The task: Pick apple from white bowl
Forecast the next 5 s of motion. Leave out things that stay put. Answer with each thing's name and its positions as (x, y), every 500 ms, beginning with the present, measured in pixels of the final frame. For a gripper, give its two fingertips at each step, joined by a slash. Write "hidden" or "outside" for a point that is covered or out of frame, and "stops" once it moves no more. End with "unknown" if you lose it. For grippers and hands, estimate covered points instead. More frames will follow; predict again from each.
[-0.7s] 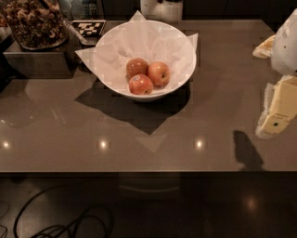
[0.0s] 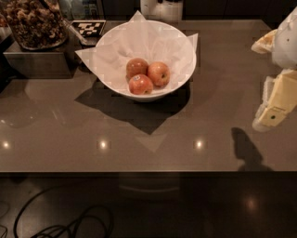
robot gripper: (257, 128)/(252, 49) (234, 113)/(227, 43) (211, 98)/(201, 37) (195, 88)/(184, 33) (190, 89)/(185, 35) (182, 87)/(180, 37) (174, 82)/(173, 45) (168, 78)/(168, 53) (159, 78)/(158, 51) (152, 77)/(150, 50) (151, 75)/(149, 49)

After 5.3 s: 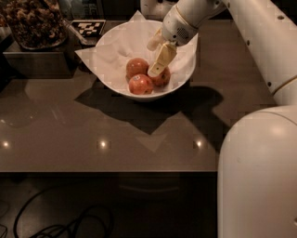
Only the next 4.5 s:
red-yellow apple: (159, 74) (159, 74) (159, 74) (159, 74) (159, 74) (158, 75) (159, 76) (158, 73) (153, 65) (151, 56)
robot gripper: (151, 74)/(149, 48) (152, 79)/(150, 52) (153, 83)/(150, 58) (154, 88)/(151, 62) (155, 91)/(151, 64) (153, 90)/(151, 66) (153, 89)/(152, 67) (152, 86)/(150, 64) (147, 78)/(143, 56) (145, 68)/(139, 49)

